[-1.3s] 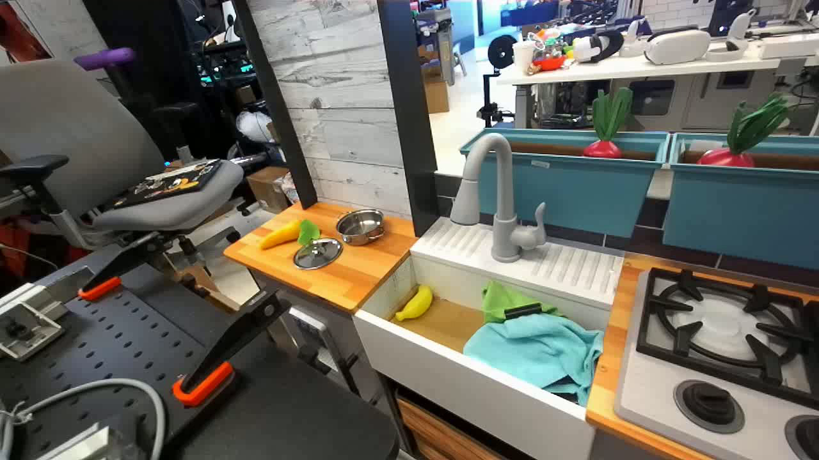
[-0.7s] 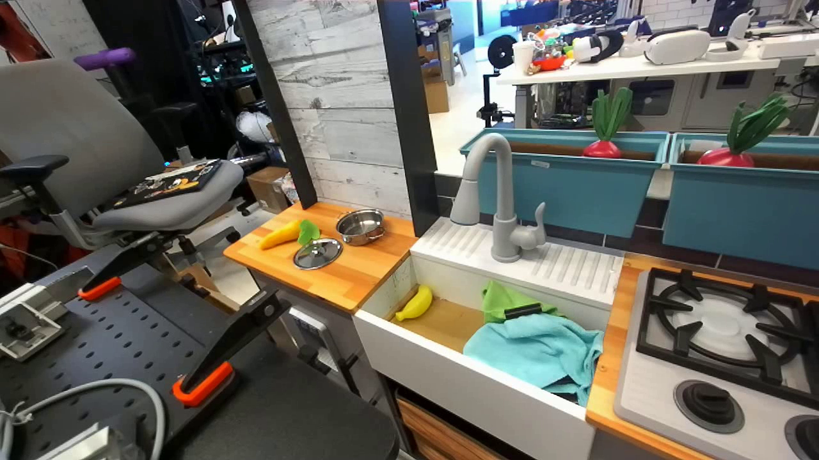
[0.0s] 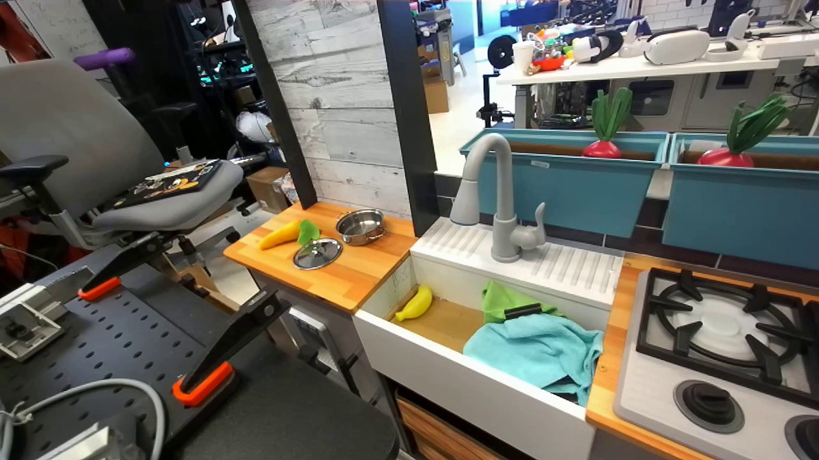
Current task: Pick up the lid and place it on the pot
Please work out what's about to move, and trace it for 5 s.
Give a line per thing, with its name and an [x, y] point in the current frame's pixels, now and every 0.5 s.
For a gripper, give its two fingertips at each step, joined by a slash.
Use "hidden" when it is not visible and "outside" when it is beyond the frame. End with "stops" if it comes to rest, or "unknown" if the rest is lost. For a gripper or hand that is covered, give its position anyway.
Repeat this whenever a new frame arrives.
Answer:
round metal lid: [317, 254] [317, 254] [317, 254] [317, 254] [317, 254] [317, 254] [318, 254] [320, 253] [322, 251] [315, 247] [304, 242]
gripper: [183, 5]/[142, 13] [218, 107]/[179, 101] [246, 181]/[210, 169] [276, 223]/[245, 207] [286, 237]/[266, 220] [298, 252]/[284, 234] [317, 258]/[303, 241] [323, 258]/[314, 249] [324, 250]/[320, 247] [315, 246]/[310, 244] [302, 243]/[297, 241]

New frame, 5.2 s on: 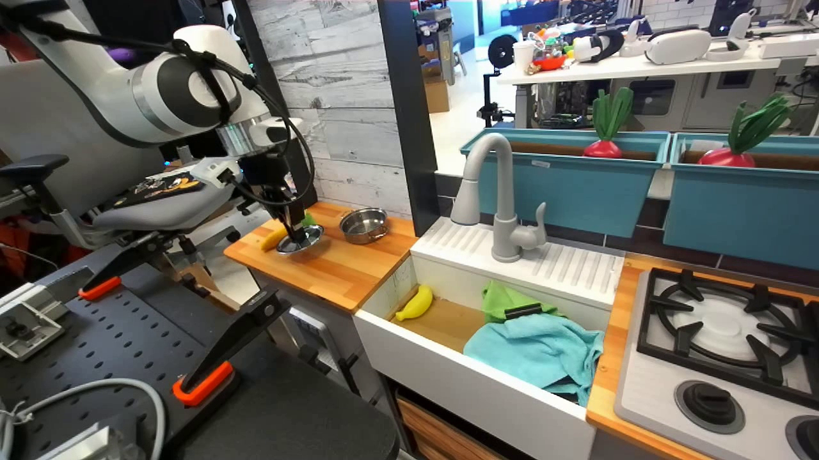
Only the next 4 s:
round metal lid: [299, 240] [321, 225] [343, 211] [352, 204] [357, 215] [361, 220] stops
gripper: [302, 238]/[297, 236] [324, 224]/[319, 221] [345, 210]/[340, 208] [354, 203]/[349, 201] [358, 214]/[353, 211] [364, 220]/[358, 217] [366, 222]/[356, 215] [367, 220]/[347, 207] [345, 212]/[322, 199]

